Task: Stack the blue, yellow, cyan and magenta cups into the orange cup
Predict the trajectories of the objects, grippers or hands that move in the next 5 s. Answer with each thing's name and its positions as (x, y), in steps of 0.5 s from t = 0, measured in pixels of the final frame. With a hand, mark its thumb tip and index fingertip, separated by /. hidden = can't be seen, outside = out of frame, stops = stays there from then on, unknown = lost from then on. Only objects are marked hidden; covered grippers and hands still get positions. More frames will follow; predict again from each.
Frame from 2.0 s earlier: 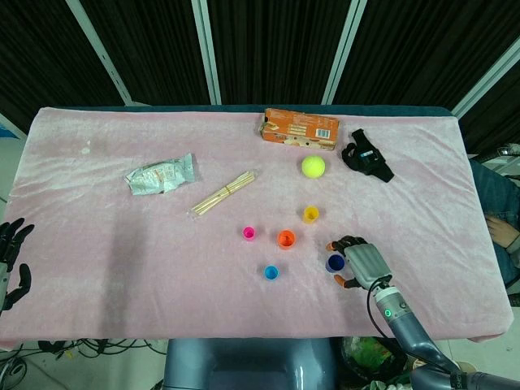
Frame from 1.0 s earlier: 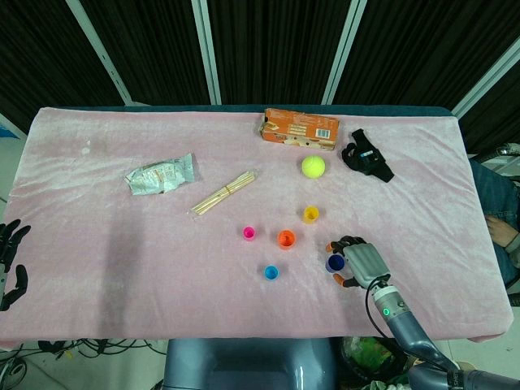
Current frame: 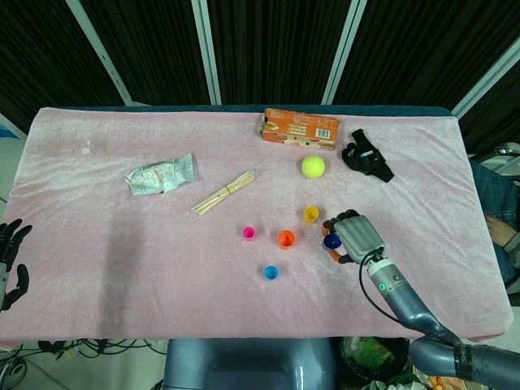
dark blue cup: (331, 241) (306, 233) (289, 234) (286, 236) stops
yellow cup: (310, 214) (310, 214) hidden hidden hidden (310, 214) (310, 214) (310, 214) (309, 212) (306, 209) (292, 219)
right robot hand: (330, 251)/(324, 234) (305, 242)/(298, 226) (289, 243)/(281, 227) (286, 245)/(279, 230) (291, 247)/(275, 216) (305, 232)/(291, 197) (307, 229)/(298, 204) (308, 224)/(302, 207) (307, 220)/(302, 206) (303, 217)/(298, 204) (290, 227)/(283, 215)

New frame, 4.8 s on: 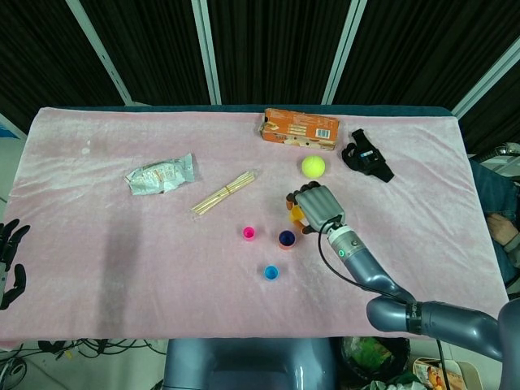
yellow cup: (297, 213) (283, 228) (285, 231) (286, 234) stops
right robot hand: (295, 221)/(289, 209) (282, 236)/(275, 224) (284, 240)/(276, 227) (286, 243)/(278, 230) (289, 246)/(279, 231) (291, 253)/(273, 224) (285, 260)/(266, 232) (276, 281)/(258, 255) (275, 283)/(260, 261) (272, 282)/(261, 265) (272, 278)/(262, 263)

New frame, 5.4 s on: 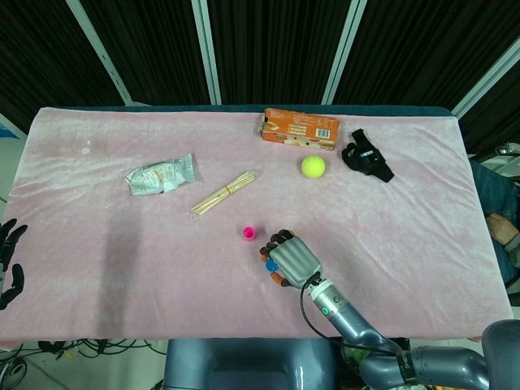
cyan cup: (272, 265) (287, 239) (288, 238) hidden hidden hidden (288, 237) stops
magenta cup: (249, 233) (249, 233) (249, 233) (249, 233) (249, 233) (249, 233) (249, 233) (249, 234) (249, 231) (267, 230) (283, 233)
right robot hand: (271, 274)/(263, 260) (286, 247)/(278, 233) (288, 247)/(279, 232) (280, 248)/(269, 229) (267, 246)/(253, 219) (256, 244)/(243, 221) (253, 243)/(243, 226) (251, 241)/(243, 229) (250, 238)/(244, 226) (268, 237)/(261, 224) (284, 240)/(276, 227)

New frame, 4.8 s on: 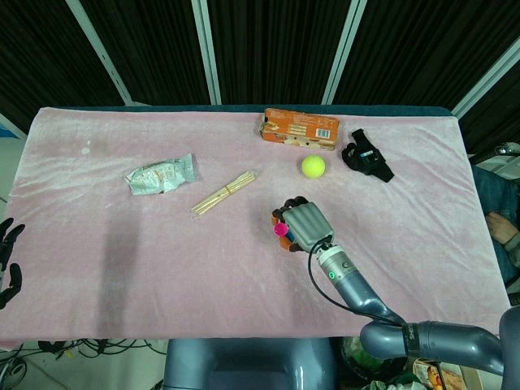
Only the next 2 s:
magenta cup: (281, 230) (287, 236) stops
right robot hand: (282, 237)/(274, 223) (287, 245)/(279, 232) (292, 245)/(285, 231) (305, 245)/(290, 209) (338, 236)/(327, 189)

